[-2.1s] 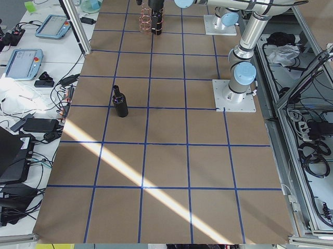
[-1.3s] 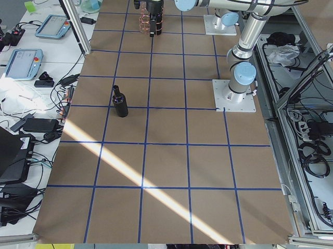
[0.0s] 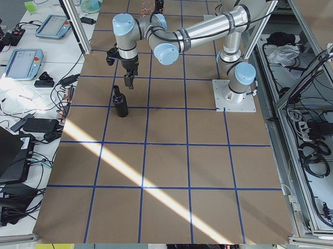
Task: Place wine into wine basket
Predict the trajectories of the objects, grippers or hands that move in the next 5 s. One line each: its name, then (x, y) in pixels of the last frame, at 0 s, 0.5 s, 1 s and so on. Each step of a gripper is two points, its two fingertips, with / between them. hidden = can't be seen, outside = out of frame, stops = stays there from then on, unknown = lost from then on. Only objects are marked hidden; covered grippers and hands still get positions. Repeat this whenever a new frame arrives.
dark wine bottle: (120, 103) (120, 103) (120, 103) (120, 103) (122, 96) (125, 88) (136, 74) (151, 56) (165, 40) (164, 42) (162, 43)
robot's left gripper: (129, 90)/(133, 77) (117, 98)/(123, 85) (113, 99)/(119, 86) (113, 97)/(118, 85) (115, 93)/(117, 89) (118, 83)/(120, 79) (134, 62)/(135, 58) (154, 39)/(154, 35) (165, 30)/(164, 26) (166, 33)/(166, 30) (164, 33)/(163, 30)

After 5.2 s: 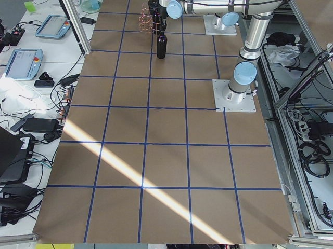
robot's left gripper: (162, 33)/(161, 30) (161, 34)/(161, 31) (162, 35)/(161, 31) (162, 35)/(160, 27) (153, 32)/(151, 22) (158, 30)/(158, 19) (158, 33)/(160, 23) (150, 36)/(151, 25) stops
robot's right gripper: outside outside outside outside outside (162, 5)/outside (160, 24)/(161, 15) (160, 33)/(161, 24) (162, 36)/(163, 28) (162, 36)/(162, 33) (164, 30)/(164, 27)

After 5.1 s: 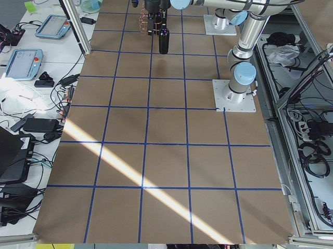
dark wine bottle: (164, 39) (165, 27) (167, 14) (168, 2) hidden hidden hidden hidden hidden hidden hidden
robot's right gripper: (165, 28)/(165, 25) (171, 7)/(171, 4) outside outside outside outside outside outside outside outside outside

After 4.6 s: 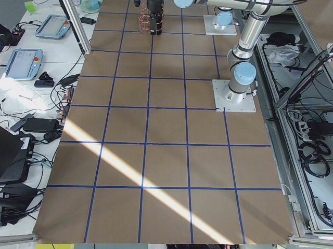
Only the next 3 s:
robot's right gripper: outside outside (158, 1)/outside outside outside outside outside

